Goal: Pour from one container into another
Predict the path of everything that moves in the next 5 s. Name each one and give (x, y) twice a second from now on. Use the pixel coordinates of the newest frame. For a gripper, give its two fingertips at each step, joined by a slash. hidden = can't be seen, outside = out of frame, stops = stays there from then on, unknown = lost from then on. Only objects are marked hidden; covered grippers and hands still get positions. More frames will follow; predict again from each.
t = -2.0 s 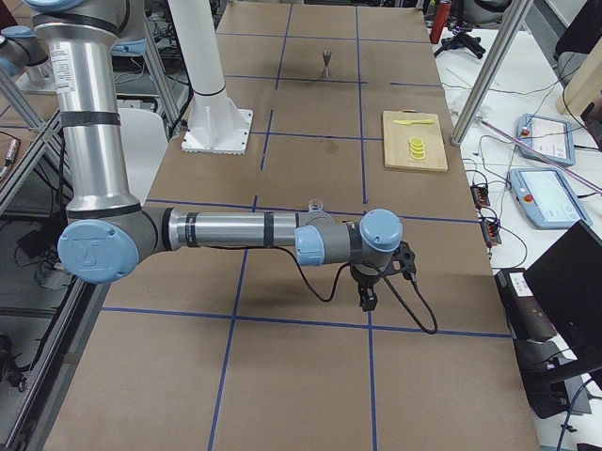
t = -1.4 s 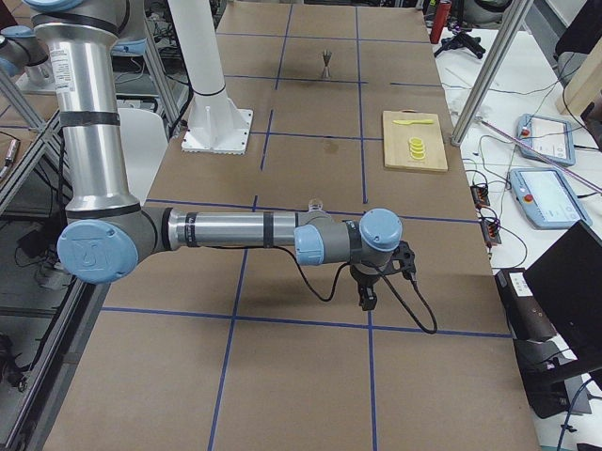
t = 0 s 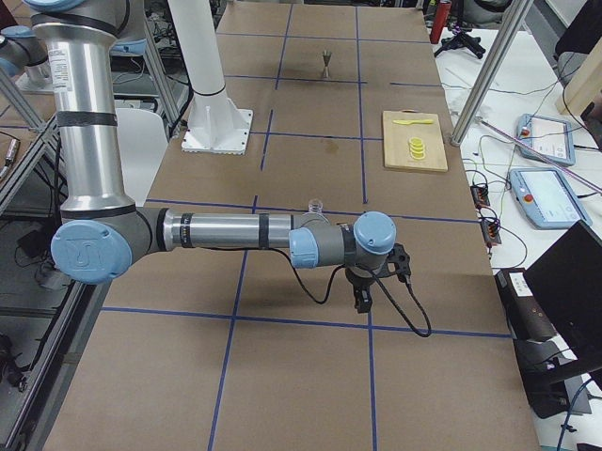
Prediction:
robot's left gripper: outside/(341, 2) outside/(341, 4) (352, 8)/(345, 13) (351, 33)/(345, 38) (338, 41)/(333, 47) (329, 36)/(325, 44) (317, 47)/(316, 54) (316, 50)/(315, 58) (317, 58)/(316, 67) (320, 61)/(320, 71) (322, 65)/(322, 75)

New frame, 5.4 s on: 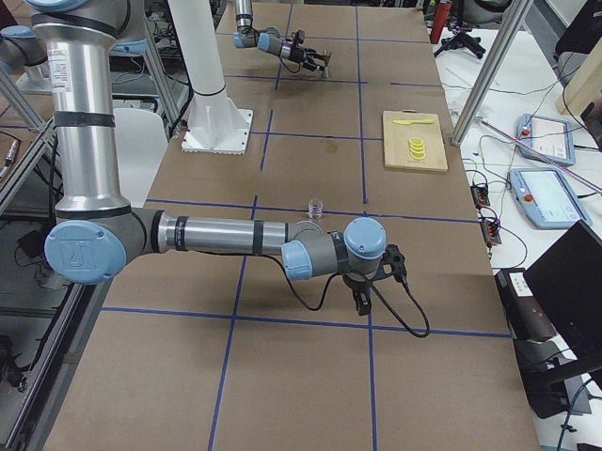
robot's left gripper: (325, 63)/(324, 73) (327, 62)/(327, 72) (328, 62)/(329, 72) (330, 63)/(330, 71) (330, 64)/(330, 72) (329, 66)/(329, 73) (329, 69)/(329, 72) (331, 65)/(330, 67) (331, 65)/(330, 67) (333, 66)/(332, 69) (335, 69)/(334, 72)
robot's right gripper: (351, 277)/(360, 308) (351, 277)/(360, 308) (351, 277)/(360, 307) (351, 277)/(360, 307) (351, 277)/(360, 307) (351, 277)/(360, 307) (351, 276)/(360, 307) (352, 274)/(361, 304) (358, 258)/(367, 287) (359, 233)/(368, 260) (355, 204)/(359, 229)

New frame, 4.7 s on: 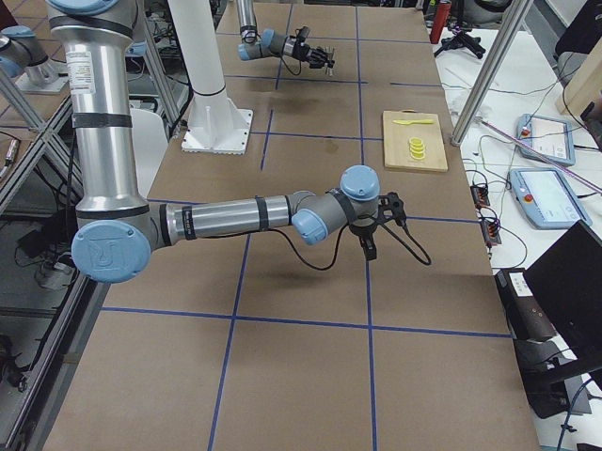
steel jigger: (329, 62) (332, 65) (335, 68) (337, 71) stops
robot's left gripper: (334, 68)/(333, 71) (336, 70)/(335, 73) (339, 74)/(338, 77) (341, 77)/(340, 80) stops
robot's right gripper: (360, 224)/(368, 250) (345, 193)/(348, 217) (320, 180)/(321, 202) (305, 179)/(306, 199) (303, 193)/(302, 212) (303, 196)/(303, 215) (309, 197)/(308, 215) (314, 199)/(313, 217) (316, 201)/(315, 219) stops

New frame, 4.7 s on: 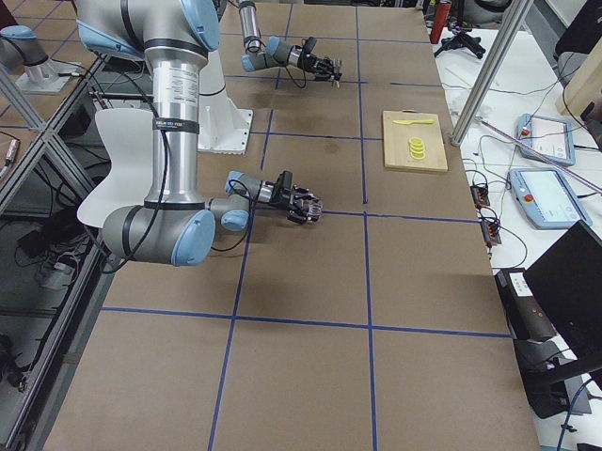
steel jigger: (337, 73) (337, 73) (337, 73) (336, 76) (336, 81) (334, 86) (332, 92) (329, 97) (327, 99) (324, 101) (321, 102)
small clear glass cup: (315, 210) (315, 210) (317, 207) (319, 195) (321, 174) (322, 152) (320, 127) (318, 103) (316, 94) (315, 87) (316, 83)
robot's left gripper: (341, 79)/(340, 83) (341, 79)/(340, 82) (341, 79)/(340, 82) (341, 80)/(339, 83) (341, 85)/(339, 88) (339, 98)/(337, 101) (338, 105)/(334, 107) (334, 106)/(331, 109) (333, 108)/(329, 110) (330, 109)/(327, 112) (327, 110)/(323, 113)
robot's right gripper: (319, 202)/(318, 220) (321, 203)/(319, 219) (322, 206)/(322, 216) (327, 191)/(327, 201) (328, 169)/(329, 179) (329, 148)/(331, 157) (328, 127)/(330, 135) (321, 103)/(324, 111) (318, 93)/(320, 100) (317, 86)/(320, 91) (320, 83)/(323, 88)

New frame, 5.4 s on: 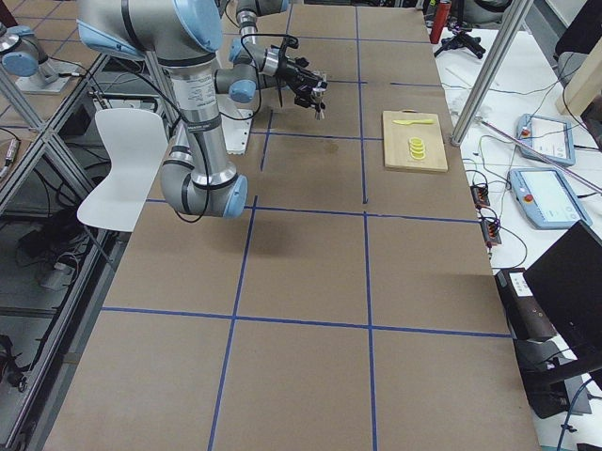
robot's right gripper: (324, 83)/(327, 87) (325, 87)/(329, 90) (325, 88)/(328, 91) (324, 89)/(327, 91) (322, 90)/(325, 93) (321, 91)/(325, 94) stops

